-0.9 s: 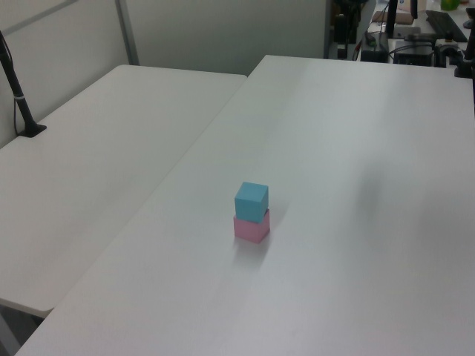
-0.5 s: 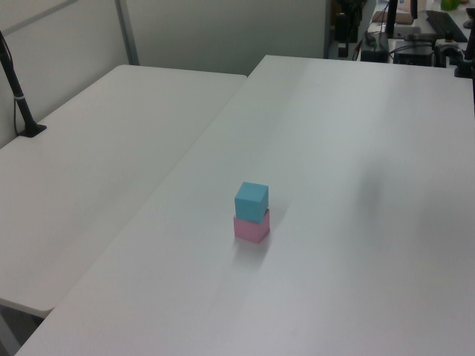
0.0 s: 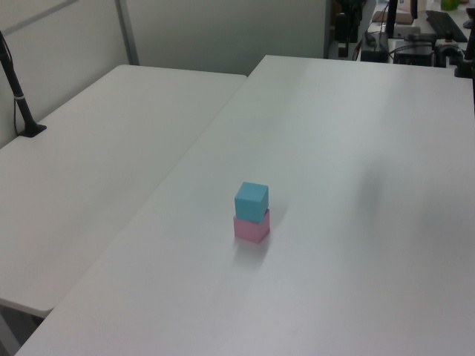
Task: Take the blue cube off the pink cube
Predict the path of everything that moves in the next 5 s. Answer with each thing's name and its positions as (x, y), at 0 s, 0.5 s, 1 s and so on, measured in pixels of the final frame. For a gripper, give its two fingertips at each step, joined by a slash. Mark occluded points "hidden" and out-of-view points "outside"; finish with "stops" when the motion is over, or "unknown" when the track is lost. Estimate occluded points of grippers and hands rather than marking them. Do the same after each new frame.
blue cube: (252, 202) (252, 202) (252, 202) (252, 202) (252, 201) (253, 199) (254, 169) (274, 143) (283, 144) (286, 148) (286, 148)
gripper: (353, 44)/(344, 57) (334, 69)/(324, 84) (300, 123)/(287, 140) (270, 175)/(255, 195) (265, 182)/(249, 202) (264, 189)/(252, 208) (261, 170)/(252, 184) (282, 131)/(278, 143) (289, 128)/(282, 144) (300, 95)/(291, 113) (343, 49)/(333, 64)

